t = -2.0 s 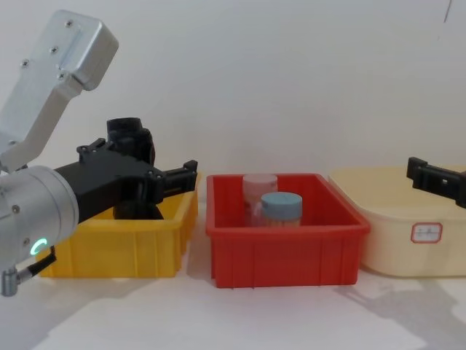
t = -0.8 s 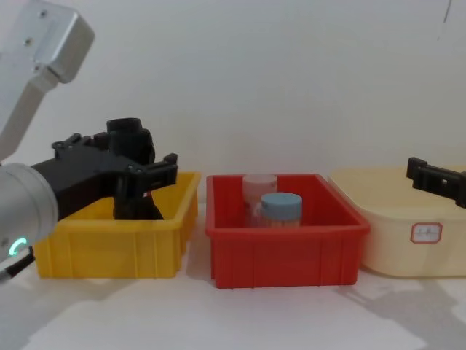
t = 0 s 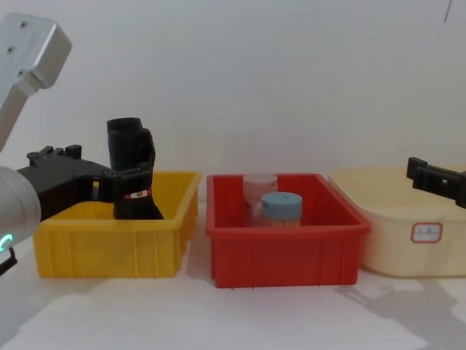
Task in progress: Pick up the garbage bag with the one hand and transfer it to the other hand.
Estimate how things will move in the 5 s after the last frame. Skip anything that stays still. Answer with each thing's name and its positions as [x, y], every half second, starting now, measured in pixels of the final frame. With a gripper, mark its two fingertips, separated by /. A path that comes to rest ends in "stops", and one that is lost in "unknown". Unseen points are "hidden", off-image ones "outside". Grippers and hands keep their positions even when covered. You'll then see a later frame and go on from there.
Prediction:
black garbage bag roll: [135, 197] [135, 197] [135, 197] [136, 196] [142, 184] [154, 144] [174, 107] [233, 93] [298, 102] [337, 114] [358, 121]
robot's left gripper: [82, 148]/[146, 167] [90, 149]/[151, 166] [96, 152]/[155, 168] [116, 152]/[164, 165] [133, 145]/[160, 152] [135, 106]/[157, 111] [167, 61]/[188, 66] [228, 45]/[249, 49] [306, 55]/[327, 58] [348, 68]/[370, 71] [359, 71]/[382, 74]
robot's right gripper: [409, 170]/outside [409, 170]/outside [409, 170]/outside [409, 170]/outside [409, 170]/outside [409, 170]/outside [409, 170]/outside [409, 170]/outside [409, 170]/outside [401, 168]/outside [355, 159]/[417, 143]

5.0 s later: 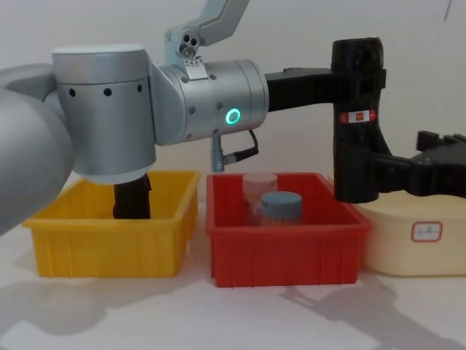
black garbage bag roll: [358, 121] [361, 122] [363, 122] [361, 122] [360, 122] [359, 123] [359, 123] [372, 117] [432, 112] hidden hidden
robot's left gripper: [359, 71]/[382, 74] [363, 73]/[385, 75] [365, 73]/[387, 76] [365, 73]/[387, 76] [365, 73]/[387, 76] [365, 73]/[387, 76] [364, 73]/[388, 76] [352, 71]/[403, 77] [348, 71]/[407, 78] [348, 71]/[407, 78] [331, 67]/[390, 73]
robot's right gripper: [355, 159]/[417, 143] [329, 157]/[388, 139] [335, 148]/[393, 131] [324, 150]/[380, 133] [315, 152]/[369, 136] [322, 151]/[357, 142] [325, 150]/[355, 143] [338, 143]/[368, 136] [396, 136]/[426, 131] [464, 140]/outside outside

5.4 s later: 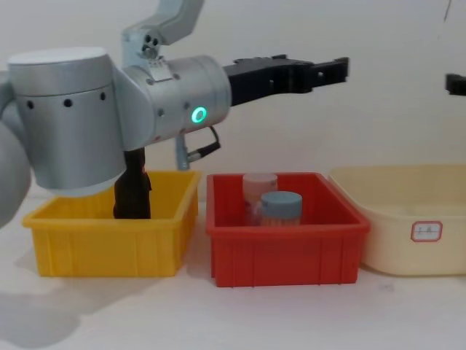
toothpick jar with blue lid: [281, 225] [281, 225] [281, 225] [281, 225] [281, 225] [281, 225] [281, 225] [281, 225] [281, 225] [280, 225] [285, 200]
robot's left gripper: [287, 57]/[346, 63] [218, 47]/[278, 53] [158, 47]/[219, 54] [138, 48]/[200, 56] [132, 48]/[194, 57] stops
robot's right gripper: [450, 83]/outside [380, 76]/[434, 64] [312, 121]/[363, 107] [294, 166]/[342, 149] [291, 192]/[336, 174] [277, 204]/[320, 185] [274, 203]/[315, 185] [270, 205]/[310, 188] [262, 207]/[303, 190] [260, 207]/[291, 194] [264, 188]/[291, 177]

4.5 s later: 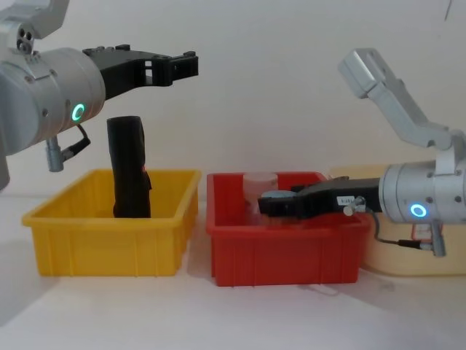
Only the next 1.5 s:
toothpick jar with blue lid: [280, 225] [285, 200] [315, 139] [367, 125]
robot's right gripper: [260, 207]/[291, 194] [264, 188]/[291, 177] [290, 115]/[319, 106] [351, 96]/[381, 88]

